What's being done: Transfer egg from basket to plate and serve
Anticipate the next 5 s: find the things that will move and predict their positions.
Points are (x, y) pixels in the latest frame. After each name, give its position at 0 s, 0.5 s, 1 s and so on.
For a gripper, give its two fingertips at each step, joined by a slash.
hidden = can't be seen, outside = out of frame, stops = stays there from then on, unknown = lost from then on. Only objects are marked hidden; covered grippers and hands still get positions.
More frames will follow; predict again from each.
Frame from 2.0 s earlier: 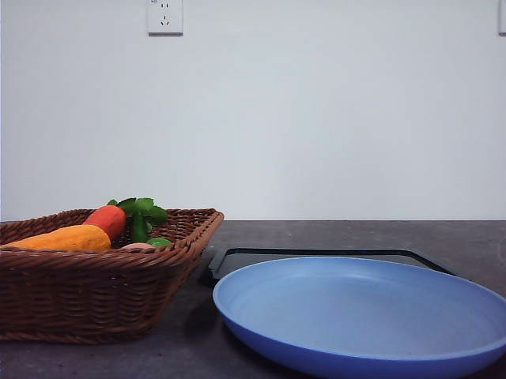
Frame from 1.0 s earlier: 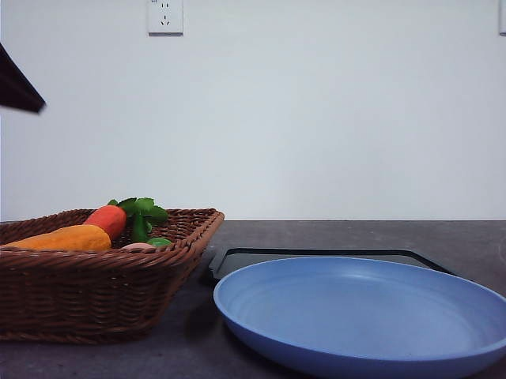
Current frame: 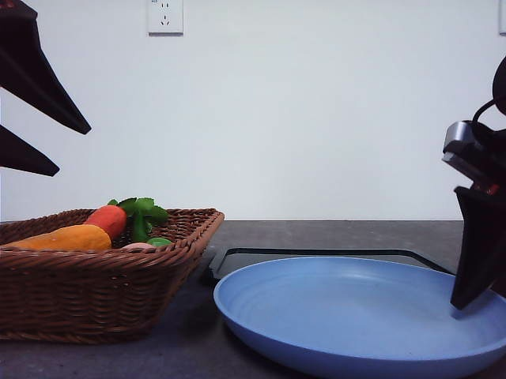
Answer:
blue plate: (364, 317) (372, 302) (402, 202) (408, 140) (409, 139) (421, 146) (392, 175) (375, 195) (373, 208) (371, 218) (368, 236)
brown egg: (138, 263) (138, 263) (138, 263) (138, 263) (124, 261) (112, 259) (207, 114) (321, 100) (347, 173) (379, 190) (404, 227)
robot's left gripper: (62, 164)/(82, 133) (60, 172)/(90, 125) (88, 204)/(127, 171) (118, 282)/(162, 258) (125, 296)/(152, 283) (120, 292)/(140, 283) (229, 125)/(245, 108) (354, 111)/(377, 98) (364, 182)/(412, 168) (321, 61)/(373, 20) outside
robot's right gripper: (444, 305)/(455, 312) (460, 282)/(460, 282) (504, 179)/(504, 179) outside outside outside (500, 168)/(500, 168) (479, 192)/(479, 192) (481, 193)/(481, 193) (473, 232)/(473, 232) (437, 231)/(437, 231)

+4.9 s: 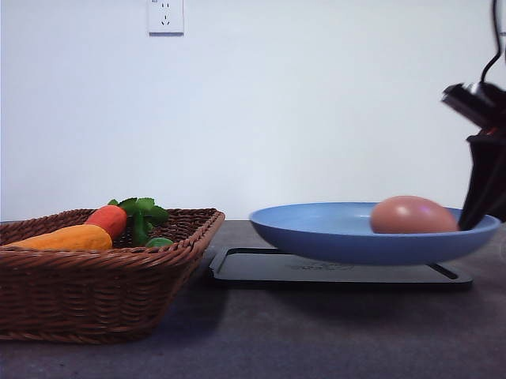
blue plate: (375, 233) (342, 249) (342, 256) stops
brown egg: (414, 223) (364, 245) (383, 247) (398, 245) (393, 244) (388, 243) (385, 242) (382, 241) (384, 241) (380, 241) (379, 241)
robot's left gripper: outside outside outside outside (88, 91)/(88, 91) (36, 117)/(36, 117) (35, 112)/(35, 112) outside outside outside outside
robot's right gripper: (449, 232)/(449, 232) (408, 255)/(408, 255) (396, 248)/(412, 259) (453, 180)/(453, 180) (427, 114)/(427, 114) (433, 128)/(433, 128) stops

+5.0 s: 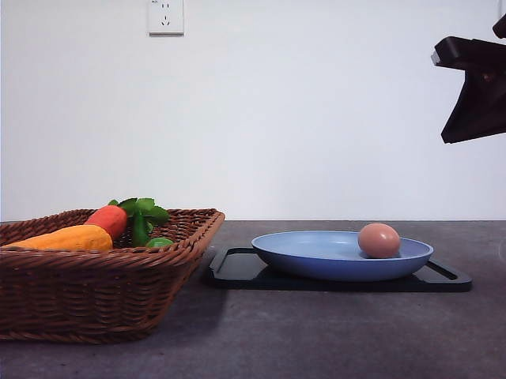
robot's right gripper: (434, 125)/(434, 125) (497, 31)/(497, 31) outside outside outside stops

